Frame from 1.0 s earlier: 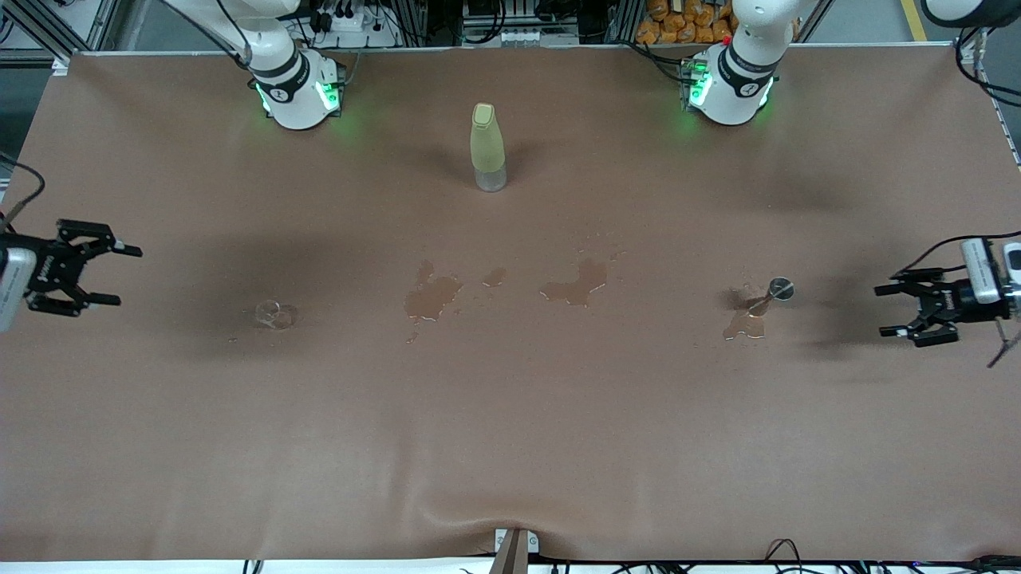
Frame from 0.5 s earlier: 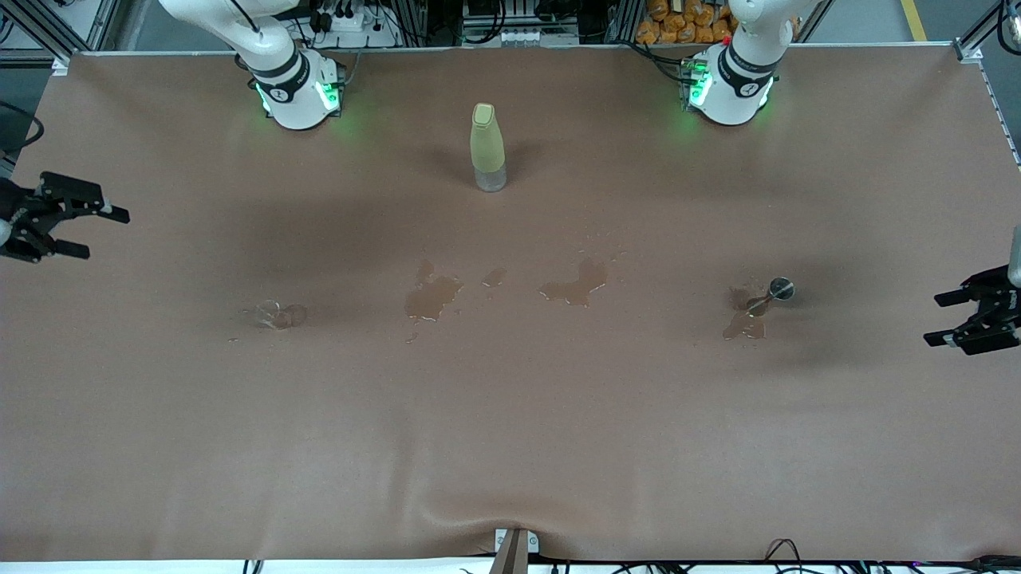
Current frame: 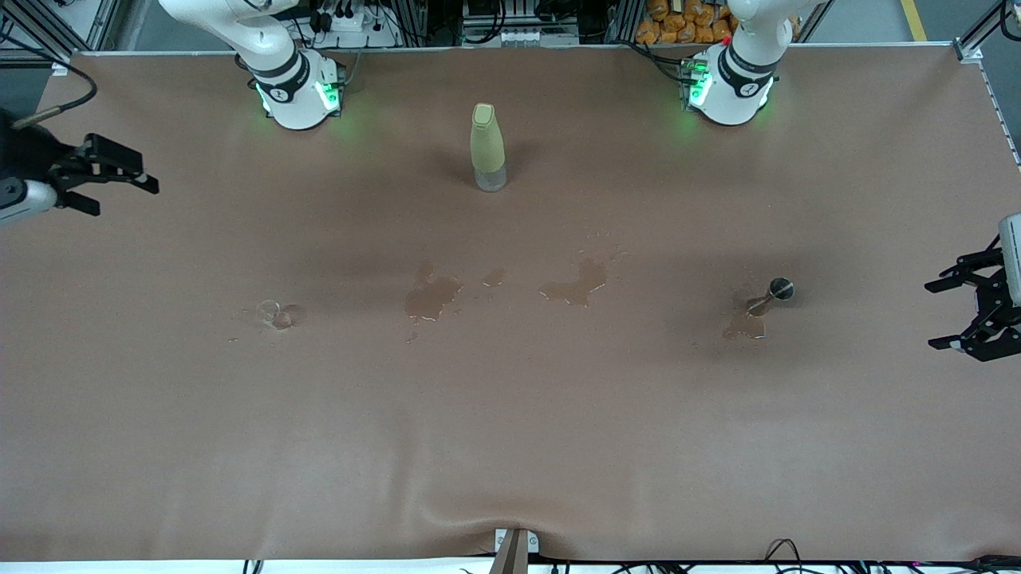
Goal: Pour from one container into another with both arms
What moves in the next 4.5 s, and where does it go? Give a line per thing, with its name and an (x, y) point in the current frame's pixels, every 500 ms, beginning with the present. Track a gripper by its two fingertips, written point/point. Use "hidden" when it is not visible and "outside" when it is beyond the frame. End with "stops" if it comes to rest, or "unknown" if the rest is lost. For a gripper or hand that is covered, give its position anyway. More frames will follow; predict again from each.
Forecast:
robot's left gripper: (928, 291)/(933, 344) (917, 281)/(948, 339) (899, 282)/(953, 321) (903, 270)/(969, 293) (910, 276)/(974, 281) (891, 298)/(949, 293) (887, 316)/(941, 303) (895, 314)/(954, 304) (882, 298)/(943, 296) (881, 298)/(944, 296)
robot's right gripper: (101, 209)/(155, 189) (98, 198)/(158, 182) (52, 193)/(122, 181) (45, 192)/(116, 182) (46, 192)/(117, 185) (62, 195)/(129, 188) stops

